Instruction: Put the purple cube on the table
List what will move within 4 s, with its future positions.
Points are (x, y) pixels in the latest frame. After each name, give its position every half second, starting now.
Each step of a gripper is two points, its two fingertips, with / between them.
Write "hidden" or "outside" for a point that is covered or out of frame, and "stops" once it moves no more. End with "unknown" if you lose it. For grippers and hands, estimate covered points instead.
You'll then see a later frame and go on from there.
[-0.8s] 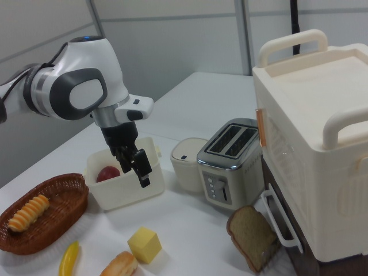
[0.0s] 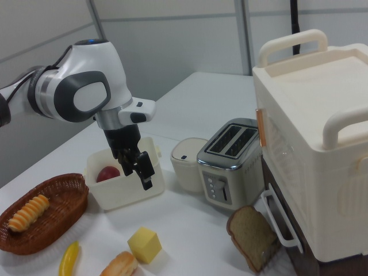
gripper: (148, 188)/(131, 175) (184, 219)/(154, 209) (227, 275)/(187, 267) outside outside outside (178, 251)/(160, 246) (184, 249)/(158, 239) (156, 212)/(133, 204)

